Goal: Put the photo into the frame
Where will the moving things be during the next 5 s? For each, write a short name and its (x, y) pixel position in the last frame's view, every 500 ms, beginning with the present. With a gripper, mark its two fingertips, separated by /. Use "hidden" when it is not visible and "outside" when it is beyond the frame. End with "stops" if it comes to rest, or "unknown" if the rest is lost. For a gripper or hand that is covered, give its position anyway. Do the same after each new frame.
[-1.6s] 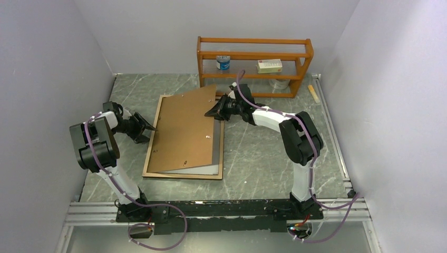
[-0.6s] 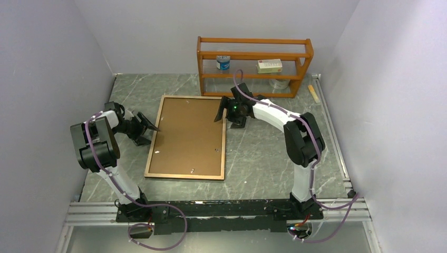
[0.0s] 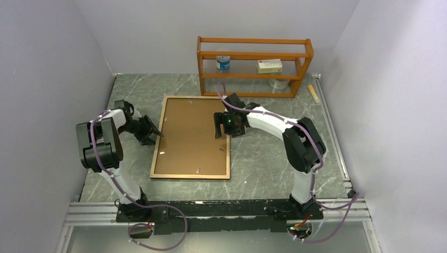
robot's left gripper: (156, 143)/(163, 136) (153, 148)/(161, 142) (154, 148)/(162, 142) (154, 148)/(162, 143) (155, 148)/(163, 143) (156, 149)/(163, 143) (160, 151)/(167, 146) (161, 153)/(168, 147) (160, 152)/(168, 145) (156, 141)/(166, 133) (157, 138)/(167, 130)
robot's right gripper: (217, 138)/(232, 137) (220, 147)/(233, 144) (220, 150)/(231, 146) (225, 148)/(230, 146) (225, 148)/(230, 147) (227, 147)/(235, 146) (227, 145)/(236, 145) (232, 148)/(236, 148) (229, 146)/(239, 146) (222, 109)/(235, 110) (222, 110)/(235, 111)

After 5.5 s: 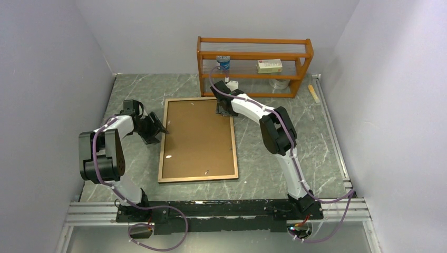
picture frame: (198, 138) (198, 138) (198, 138) (198, 138) (198, 138) (198, 138) (199, 138) (204, 139) (209, 139) stops
brown backing board: (198, 138) (198, 138) (198, 138) (198, 138) (198, 138) (198, 138) (199, 138) (204, 139) (209, 139) stops
robot's left gripper: (159, 141)/(168, 133) (160, 141)/(169, 133) (161, 141)/(170, 133) (161, 141)/(170, 133) (161, 142)/(170, 133) (161, 141)/(170, 133) (162, 141)/(169, 134) (169, 140)/(172, 137) (174, 142)/(176, 139) stops
robot's right gripper: (224, 113)/(234, 114) (225, 114)/(233, 114) (227, 115)/(232, 115) (224, 116)/(234, 116) (226, 117)/(233, 117) (230, 117)/(232, 117) (224, 115)/(233, 115) (189, 128)/(194, 128) (179, 123)/(183, 123) stops

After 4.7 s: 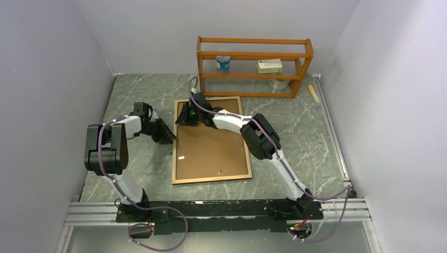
robot's left gripper: (174, 142)/(177, 139) (174, 142)/(177, 139) (172, 148)/(179, 142) (175, 154)/(177, 152) stops
robot's right gripper: (176, 123)/(180, 124) (176, 122)/(180, 123) (185, 117)/(191, 118) (181, 155)/(186, 154) (178, 160)/(183, 159) (175, 157)/(180, 156) (173, 158)/(177, 156) (183, 150)/(191, 148) (209, 163)/(214, 162) (217, 169)/(221, 168) (218, 175)/(222, 173)

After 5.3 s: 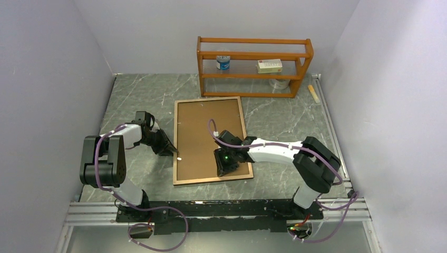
robot's left gripper: (174, 154)/(177, 151) (173, 155)/(177, 151) (174, 151)/(176, 149) (176, 152)/(177, 150) (175, 152)/(176, 151) (175, 152)/(176, 151) (175, 152)/(176, 151) (175, 152)/(177, 151) (174, 155)/(177, 152) (160, 148)/(170, 141) (146, 155)/(157, 145)
robot's right gripper: (218, 175)/(221, 174) (221, 141)/(228, 141) (195, 108)/(201, 107) (191, 104)/(198, 102) (195, 107)/(201, 105) (198, 107)/(204, 104) (198, 106)/(204, 103) (195, 106)/(202, 103) (210, 100)/(219, 99) (209, 120)/(221, 120) (175, 140)/(186, 137)

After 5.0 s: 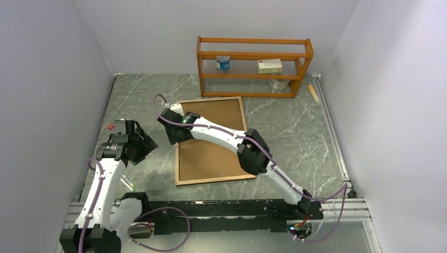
picture frame: (213, 140) (213, 140) (219, 143) (225, 145) (222, 148) (219, 150) (215, 148) (210, 146) (209, 146) (206, 145) (198, 142)
brown backing board: (213, 140) (213, 140) (219, 143) (225, 145) (222, 148) (219, 150) (215, 148) (210, 146) (209, 145) (209, 145) hidden
robot's left gripper: (145, 157)/(156, 146) (143, 161)/(154, 149) (143, 161)/(154, 149) (158, 159)/(170, 146) (175, 145)/(184, 134) (177, 136)/(183, 128) (177, 131)/(179, 127) (169, 126)/(172, 122) (169, 127)/(171, 124) (157, 125)/(170, 110) (132, 105)/(149, 90)
robot's right gripper: (176, 141)/(187, 138) (176, 148)/(187, 143) (184, 150)/(187, 149) (194, 159)/(197, 158) (191, 160)/(194, 159) (190, 163)/(192, 162) (188, 162)/(196, 156) (179, 162)/(191, 148) (190, 158)/(193, 153) (189, 155)/(192, 151) (184, 145)/(188, 140)

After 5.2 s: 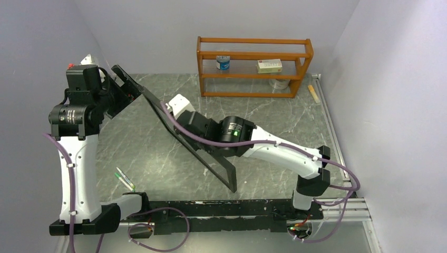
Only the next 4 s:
picture frame: (193, 141) (207, 133) (214, 137) (215, 150) (216, 157) (217, 153) stops
landscape photo: (193, 141) (207, 133) (214, 137) (215, 150) (216, 157) (217, 153) stops
robot's left gripper: (126, 103)/(144, 88) (134, 115)/(152, 101) (155, 156)/(168, 141) (165, 164)/(175, 149) (175, 156)/(184, 142) (180, 141)/(187, 128) (172, 131)/(183, 120) (152, 118)/(168, 109) (120, 145)/(141, 135)
robot's right gripper: (190, 136)/(194, 132) (213, 117)/(218, 114) (234, 116)/(238, 116) (240, 141)/(243, 142) (244, 154)/(248, 155) (241, 154)/(248, 159) (249, 144)/(263, 151) (283, 125)/(301, 133) (323, 127)/(344, 144)

